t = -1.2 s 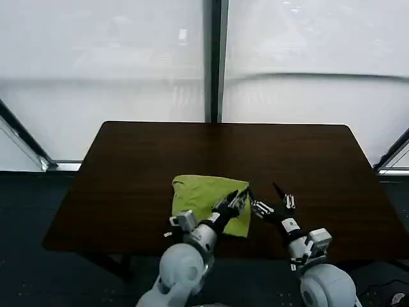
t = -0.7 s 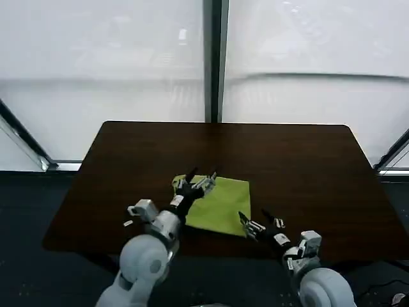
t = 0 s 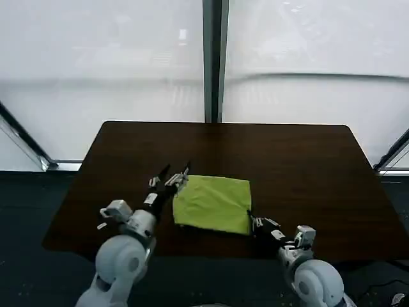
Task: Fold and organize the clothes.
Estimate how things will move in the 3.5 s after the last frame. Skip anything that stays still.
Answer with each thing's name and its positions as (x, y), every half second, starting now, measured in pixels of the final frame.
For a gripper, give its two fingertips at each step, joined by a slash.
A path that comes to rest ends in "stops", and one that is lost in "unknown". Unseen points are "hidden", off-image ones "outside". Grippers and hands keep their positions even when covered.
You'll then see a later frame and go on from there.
folded lime green shirt: (212, 204) (244, 204) (247, 204) stops
left gripper: (169, 164)/(190, 161) (161, 166)/(181, 162) (158, 168)/(179, 165) (146, 171)/(170, 169) (110, 185)/(139, 188) (101, 211)/(133, 213) (101, 216)/(132, 219) (100, 223)/(132, 225)
right gripper: (247, 210)/(251, 211) (282, 205)/(284, 206) (285, 205)/(289, 205) (292, 206)/(304, 201) (304, 211)/(338, 200) (304, 228)/(338, 218) (301, 230)/(335, 221) (298, 231)/(333, 221)

